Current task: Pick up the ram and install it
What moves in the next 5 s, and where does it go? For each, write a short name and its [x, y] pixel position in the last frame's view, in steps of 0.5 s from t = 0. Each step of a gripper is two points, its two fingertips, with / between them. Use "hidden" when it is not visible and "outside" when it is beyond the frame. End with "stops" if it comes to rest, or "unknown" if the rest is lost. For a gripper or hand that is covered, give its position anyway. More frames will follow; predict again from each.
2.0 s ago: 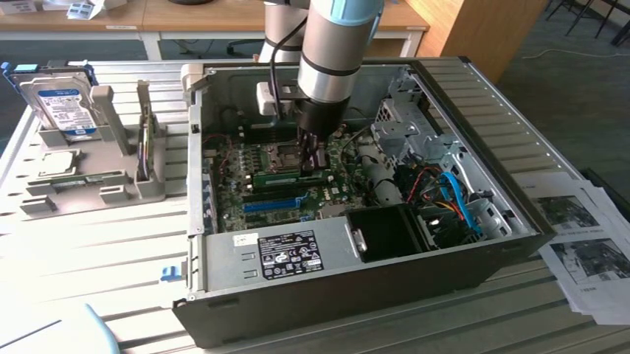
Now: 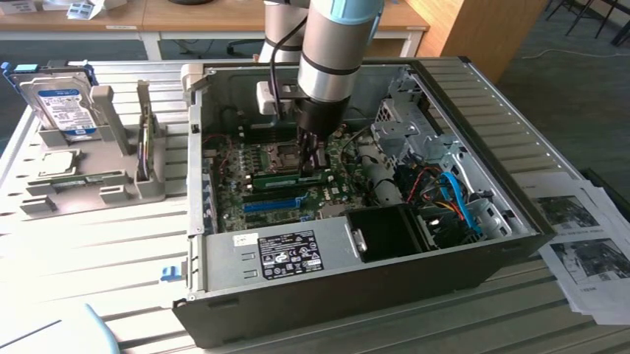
black robot gripper: [306, 177]/[306, 172] [307, 172]/[307, 168] [307, 168]/[307, 163] [308, 163]/[308, 158] [308, 158]/[308, 153] [310, 151]/[309, 146] [310, 144]/[310, 139] [312, 138]/[311, 133] [312, 134]/[311, 129] [313, 130]/[312, 125] [313, 127]/[312, 122]

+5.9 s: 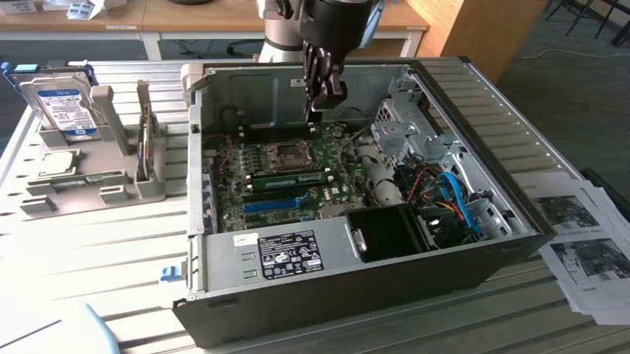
black robot gripper: [314, 121]/[313, 116] [314, 121]/[313, 117] [314, 120]/[314, 118] [314, 120]/[314, 118] [317, 120]/[317, 118] [323, 120]/[323, 118] [330, 119]/[330, 117] [334, 119]/[334, 117] stops

